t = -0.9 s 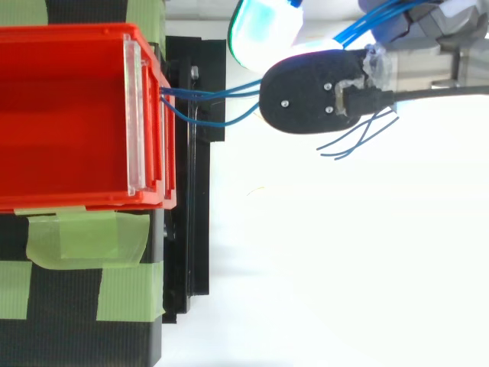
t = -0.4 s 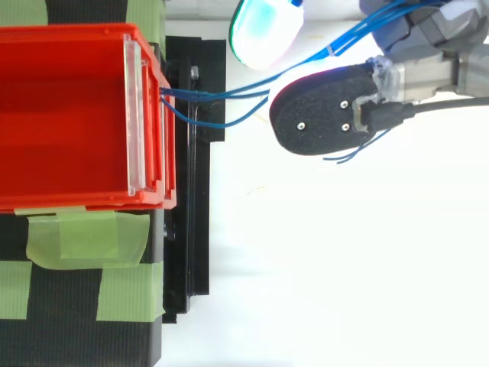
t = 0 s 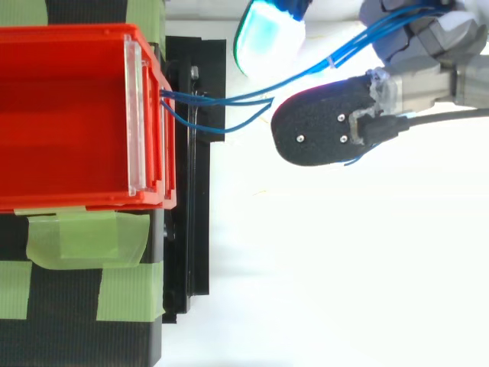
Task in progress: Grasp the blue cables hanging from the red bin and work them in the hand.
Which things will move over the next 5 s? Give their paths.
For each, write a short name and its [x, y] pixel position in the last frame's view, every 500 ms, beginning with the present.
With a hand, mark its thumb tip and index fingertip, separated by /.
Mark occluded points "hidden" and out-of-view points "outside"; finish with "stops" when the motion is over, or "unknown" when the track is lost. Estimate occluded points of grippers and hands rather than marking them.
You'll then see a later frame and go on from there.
blue cable bundle: [304, 74] [307, 81] [304, 77] [304, 69] [303, 66] [309, 70] [316, 77] [319, 91] [316, 110] [313, 127] [313, 133]
robot hand: [280, 125]/[258, 67] [284, 135]/[270, 93] [275, 113]/[264, 87] [272, 102]/[258, 77] [271, 98]/[255, 75] [267, 88]/[244, 76] [267, 75]/[234, 75] [268, 78]/[229, 83] [270, 99]/[225, 103] [279, 121]/[222, 122] [287, 131]/[234, 139]

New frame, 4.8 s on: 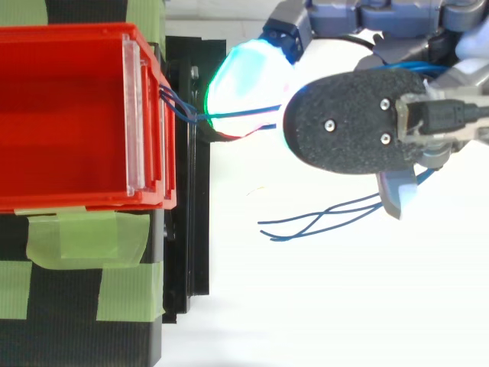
robot hand: [288, 122]/[226, 127] [286, 144]/[247, 158] [283, 163]/[262, 170] [280, 178]/[273, 171] [278, 191]/[284, 171] [279, 196]/[291, 169] stops

